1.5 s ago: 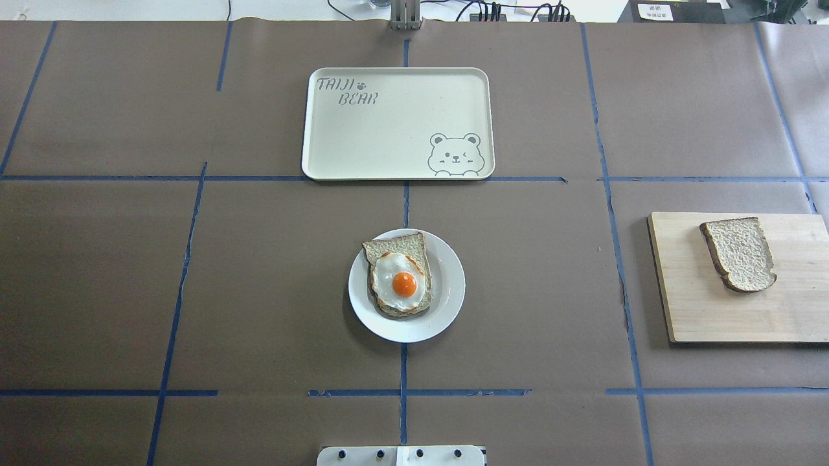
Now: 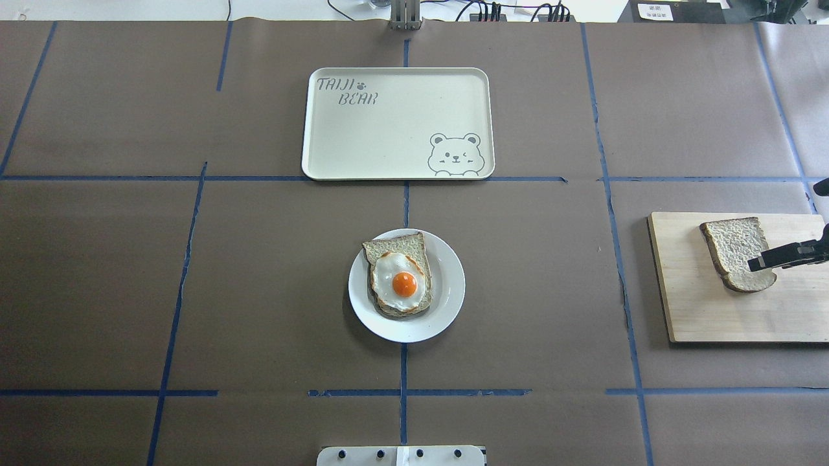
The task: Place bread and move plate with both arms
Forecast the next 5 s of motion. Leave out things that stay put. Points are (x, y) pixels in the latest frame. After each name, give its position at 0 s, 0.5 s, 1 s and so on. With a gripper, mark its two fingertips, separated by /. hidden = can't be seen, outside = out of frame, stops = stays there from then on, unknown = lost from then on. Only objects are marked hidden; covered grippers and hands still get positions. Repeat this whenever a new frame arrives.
plain bread slice: (738, 254) (737, 254) (730, 254) (729, 254) (727, 255) (722, 256) (712, 259) stops
robot's right gripper: (751, 266)/(780, 264) (747, 267)/(771, 265) (745, 269)/(765, 266) (744, 270)/(762, 268) (744, 273)/(756, 272) (747, 272)/(751, 272) (745, 268)/(745, 268) (748, 268)/(748, 268) (748, 268)/(759, 268) (735, 267)/(748, 267) (731, 270)/(744, 269)

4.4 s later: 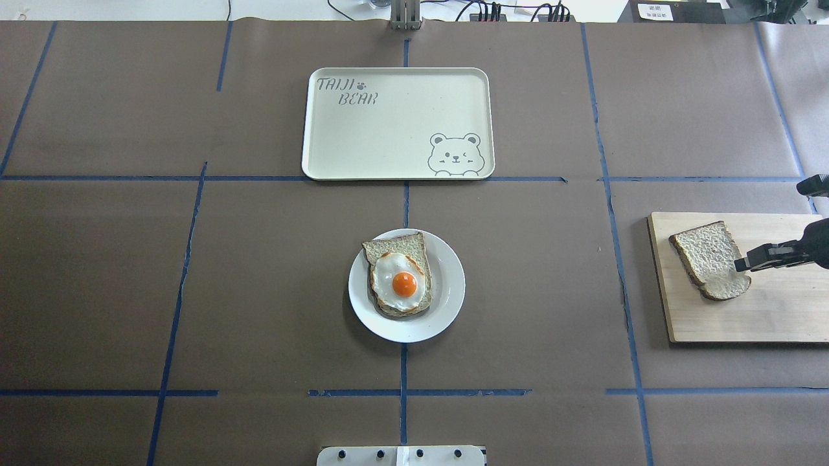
plain bread slice: (711, 259) (710, 260) (708, 260) (704, 260) (698, 259) (686, 251) (646, 227) (557, 210) (438, 230) (388, 261) (392, 272)
robot's right gripper: (736, 267)/(749, 266) (732, 269)/(745, 269) (727, 273)/(738, 272) (730, 271)/(734, 271) (730, 264)/(732, 264) (726, 256)/(726, 256) (688, 225)/(689, 226) (582, 196)/(582, 196) (455, 222)/(455, 223) (410, 263)/(411, 263) (421, 276)/(421, 276)

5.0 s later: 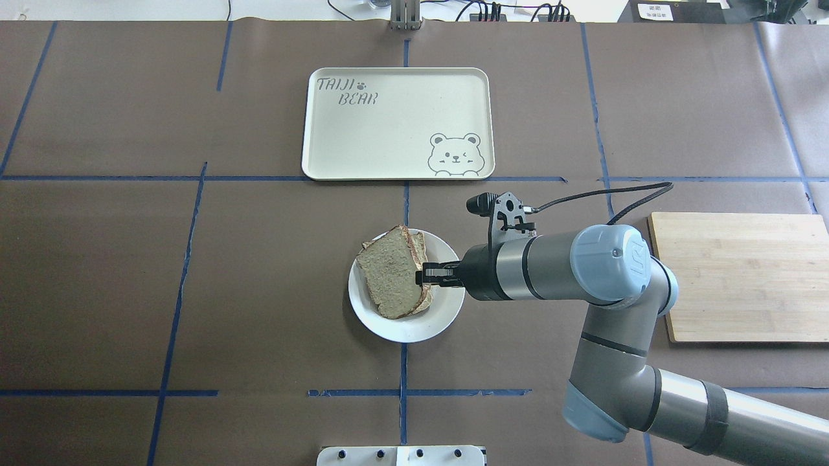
robot's left gripper: outside outside outside outside outside outside outside (34, 181)/(74, 182) (164, 229)/(198, 222) (285, 276)/(315, 263) (339, 301)/(365, 284)
robot's right gripper: (420, 275)/(420, 275) (432, 277)/(433, 277) (433, 266)/(447, 267) (489, 214)/(533, 217) (615, 160)/(660, 152) (807, 183)/outside outside outside stops

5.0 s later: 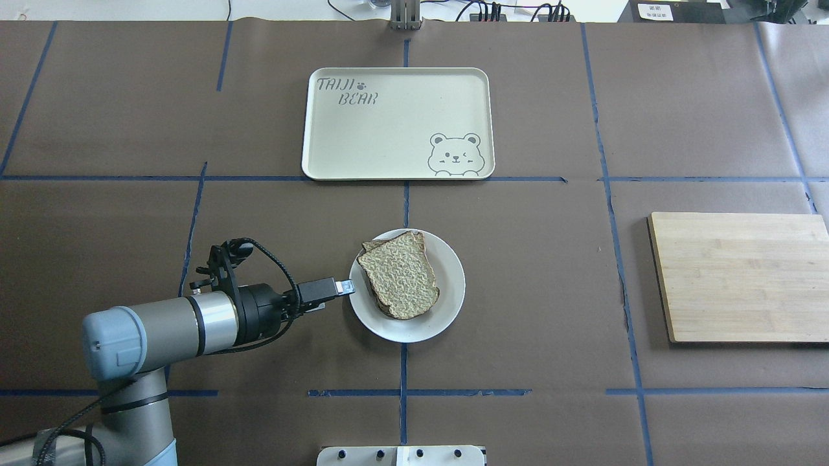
plain bread slice: (400, 274) (400, 274) (402, 273) (404, 274) (405, 274) (412, 277) (418, 263) (411, 225) (403, 153) (409, 116) (413, 113)
white round plate: (407, 285) (407, 285) (409, 285) (410, 285) (411, 285) (416, 283) (419, 269) (411, 229) (399, 157) (402, 120) (406, 116)
bread slice with fried egg: (399, 274) (399, 274) (401, 273) (402, 274) (403, 274) (408, 274) (411, 259) (402, 220) (391, 151) (394, 115) (398, 113)
robot's left gripper: (337, 301)/(363, 284) (347, 303)/(371, 286) (355, 302)/(373, 290) (363, 301)/(370, 296) (369, 304)/(376, 299) (375, 302)/(378, 300) (380, 290)/(381, 289) (370, 242)/(371, 241) (363, 169)/(363, 168) (383, 148)/(384, 146) (378, 146)/(385, 128)

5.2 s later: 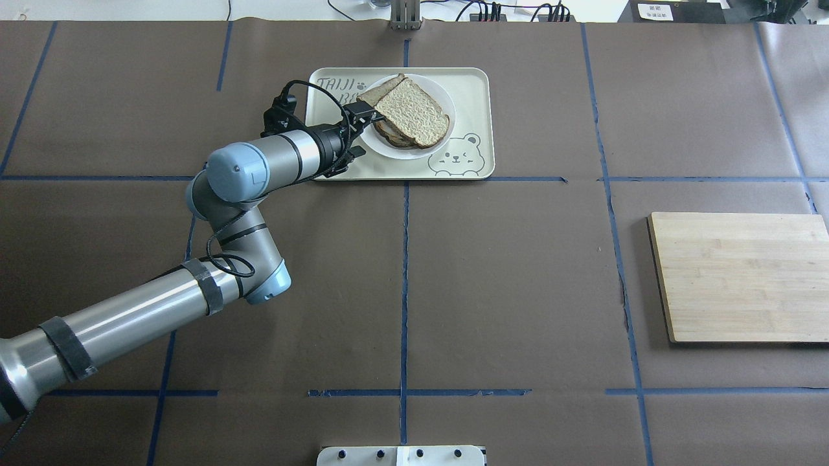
robot's left gripper: (364, 148)/(377, 119) (325, 167)/(358, 136) (214, 195)/(265, 193) (66, 183)/(121, 201) outside outside outside outside stops

